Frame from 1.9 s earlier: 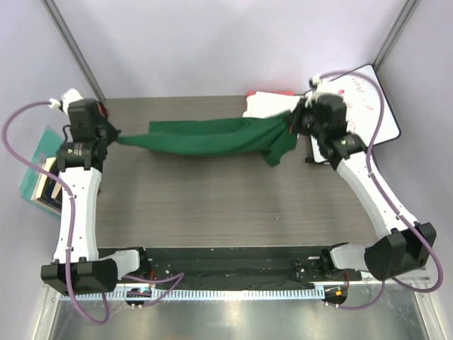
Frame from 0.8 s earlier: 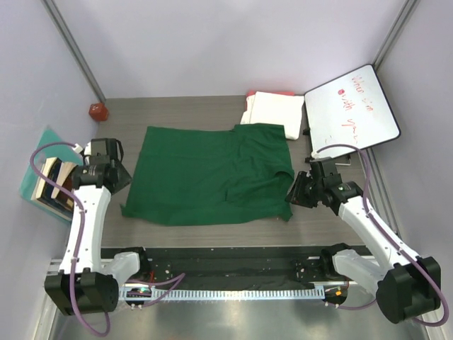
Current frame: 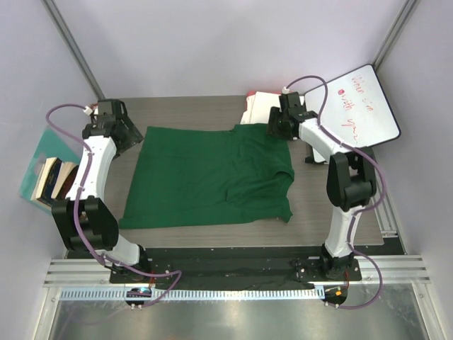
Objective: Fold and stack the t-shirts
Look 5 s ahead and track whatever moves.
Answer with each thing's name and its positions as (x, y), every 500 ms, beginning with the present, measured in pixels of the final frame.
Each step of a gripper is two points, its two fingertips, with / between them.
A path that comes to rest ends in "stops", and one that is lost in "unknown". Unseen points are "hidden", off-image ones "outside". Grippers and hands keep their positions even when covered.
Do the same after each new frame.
robot's left gripper: (120, 153)/(137, 141) (125, 160)/(141, 149) (126, 160)/(142, 149) (130, 161)/(145, 151) (130, 162)/(146, 152) (131, 162)/(146, 152) (132, 162)/(147, 152) (132, 162)/(147, 152) (133, 162)/(147, 152) (134, 137)/(149, 127) (143, 136)/(155, 128)
robot's right gripper: (268, 133)/(280, 135) (281, 117)/(293, 120) (276, 122)/(287, 125) (275, 128)/(275, 128) (259, 151)/(259, 151) (256, 167)/(265, 167) (263, 151)/(273, 152) (268, 154)/(278, 154) (271, 153)/(271, 153) (267, 151)/(267, 151) (266, 150)/(266, 150)

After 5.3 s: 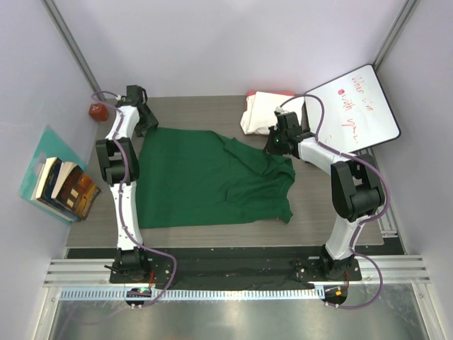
green t-shirt: (205, 181) (205, 181) (206, 177) (207, 170) (209, 168) (210, 171) (208, 178) (206, 177) (203, 163) stops
robot's left gripper: (144, 135)/(155, 128) (153, 128)/(153, 128) (150, 133)/(150, 133) (142, 114)/(142, 114) (140, 108)/(141, 108) (140, 135)/(140, 135) (132, 141)/(132, 141) (133, 142)/(133, 142) (134, 111)/(134, 111) (148, 124)/(149, 124) (138, 116)/(138, 116)
robot's right gripper: (265, 151)/(265, 151) (265, 152)/(265, 152) (271, 138)/(271, 138) (275, 97)/(275, 97) (276, 89)/(276, 89) (272, 112)/(272, 112) (276, 135)/(276, 135) (277, 136)/(278, 136) (271, 92)/(271, 92) (268, 101)/(268, 101) (266, 104)/(266, 104)

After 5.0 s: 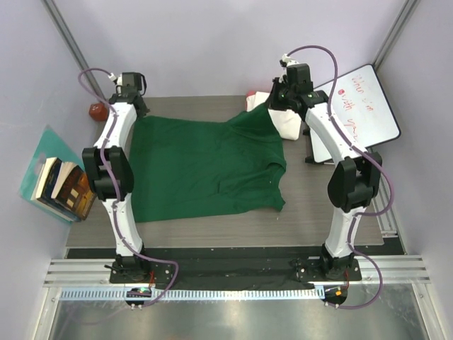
green t-shirt: (203, 165) (202, 174) (202, 182) stops
robot's left gripper: (138, 116)/(138, 116) (137, 142)/(137, 142) (130, 150)/(130, 150) (128, 163)/(128, 163) (130, 172)/(130, 172) (130, 176)/(130, 176) (121, 176)/(138, 174) (127, 160)/(144, 156) (148, 169)/(161, 168) (156, 182)/(156, 182) (153, 184)/(154, 184)
robot's right gripper: (266, 104)/(266, 104) (264, 136)/(264, 136) (271, 159)/(271, 159) (275, 152)/(275, 152) (277, 154)/(277, 154) (277, 158)/(277, 158) (275, 171)/(280, 172) (269, 146)/(275, 147) (258, 160)/(263, 161) (255, 174)/(259, 174) (249, 179)/(251, 179)

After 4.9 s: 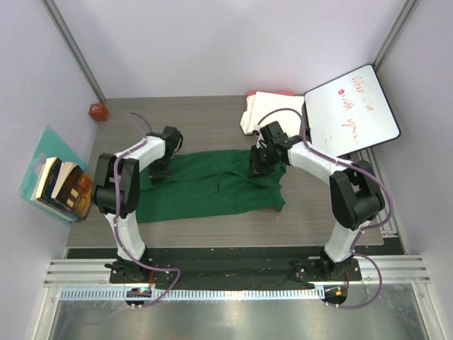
robot's right gripper: (249, 177)/(251, 177) (255, 192)/(261, 192) (245, 167)/(255, 167) (246, 170)/(257, 169) (247, 170)/(254, 170) (249, 172)/(249, 172) (247, 176)/(247, 176) (244, 187)/(244, 187) (247, 199)/(252, 199) (256, 162)/(265, 161) (264, 170)/(264, 170)

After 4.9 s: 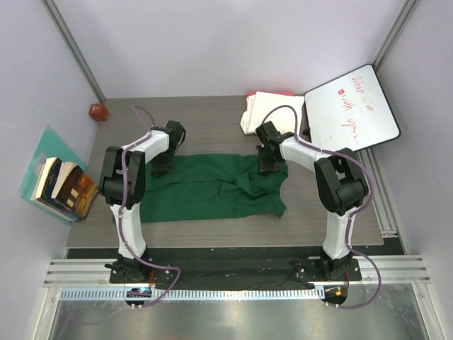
green t-shirt: (202, 188) (202, 178) (202, 175) (202, 175) (202, 175) (202, 175) (202, 175) (200, 175) (199, 174) (198, 174) (194, 172)
robot's left gripper: (153, 175)/(156, 176) (153, 173)/(153, 173) (152, 167)/(152, 167) (133, 149)/(149, 143) (142, 173)/(158, 168) (141, 173)/(157, 169) (142, 174)/(157, 170) (146, 175)/(161, 172) stops
robot's right gripper: (265, 173)/(265, 173) (264, 160)/(264, 160) (268, 158)/(268, 158) (276, 153)/(284, 154) (267, 197)/(277, 197) (276, 203)/(288, 204) (272, 201)/(286, 202) (270, 199)/(286, 199) (270, 193)/(280, 192) (267, 179)/(268, 179) (249, 154)/(249, 154)

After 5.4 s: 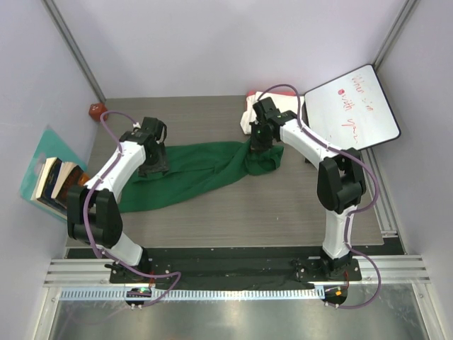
green t-shirt: (191, 171) (191, 170) (193, 172) (203, 177) (208, 180) (209, 180) (209, 180) (210, 180) (211, 182) stops
robot's right gripper: (251, 152)/(252, 152) (251, 148)/(252, 148) (266, 158)/(267, 158) (276, 192)/(276, 192) (276, 212)/(283, 213) (280, 187)/(291, 188) (280, 187)/(290, 189) (280, 211)/(288, 211) (277, 194)/(289, 195) (274, 185)/(286, 186) (268, 176)/(280, 176)

